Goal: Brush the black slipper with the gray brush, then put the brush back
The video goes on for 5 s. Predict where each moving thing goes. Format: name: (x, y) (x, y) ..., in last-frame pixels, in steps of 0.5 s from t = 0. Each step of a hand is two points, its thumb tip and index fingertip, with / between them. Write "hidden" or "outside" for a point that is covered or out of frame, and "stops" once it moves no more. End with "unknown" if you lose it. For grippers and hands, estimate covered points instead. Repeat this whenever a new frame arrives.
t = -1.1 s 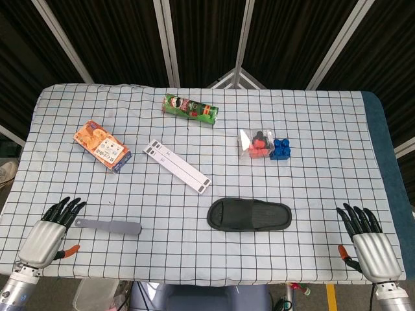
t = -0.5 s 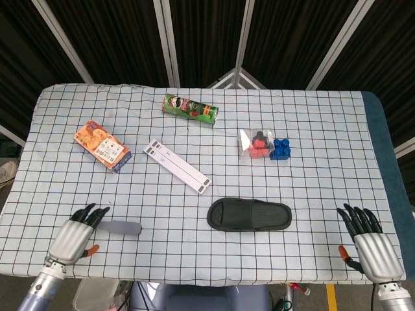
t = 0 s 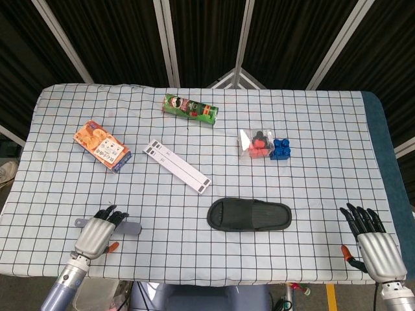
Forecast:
gray brush: (108, 226) (108, 227) (107, 228) (106, 230) (106, 229) (121, 207) (151, 183) (177, 180) (197, 188) (213, 198) (226, 198)
left robot hand: (118, 243)/(128, 215) (124, 240)/(132, 218) (124, 238)/(130, 220) (124, 237)/(129, 221) (125, 235)/(128, 220) (141, 212)/(143, 198) (170, 189)/(172, 174) (195, 185)/(197, 171) (215, 194)/(217, 181) (230, 204)/(232, 190) (243, 202)/(244, 189)
right robot hand: (343, 246)/(340, 208) (344, 246)/(341, 208) (344, 245)/(342, 207) (343, 245)/(341, 208) (342, 245)/(339, 208) (316, 242)/(308, 209) (268, 246)/(252, 221) (247, 250)/(228, 227) (247, 250)/(228, 227) (245, 255)/(226, 233) (243, 257)/(224, 235)

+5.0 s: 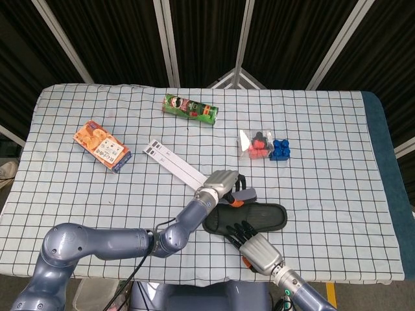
gray brush: (226, 198) (215, 209) (203, 211) (219, 209) (223, 207) (211, 212) (201, 209) (178, 205) (148, 209) (126, 216) (116, 216)
left robot hand: (243, 202)/(244, 189) (230, 214)/(231, 200) (215, 216)/(217, 200) (232, 214)/(233, 198) (237, 211)/(236, 195) (223, 217)/(224, 200) (212, 215)/(213, 198) (190, 211)/(193, 194) (163, 215)/(168, 198) (144, 224)/(152, 208) (132, 223)/(141, 208)
right robot hand: (243, 257)/(224, 235) (243, 259)/(223, 236) (243, 260)/(224, 238) (244, 261)/(224, 238) (244, 261)/(224, 239) (245, 261)/(225, 239) (248, 261)/(228, 236) (267, 253)/(250, 224) (302, 236)/(292, 205) (322, 231)/(318, 199) (320, 231)/(314, 200)

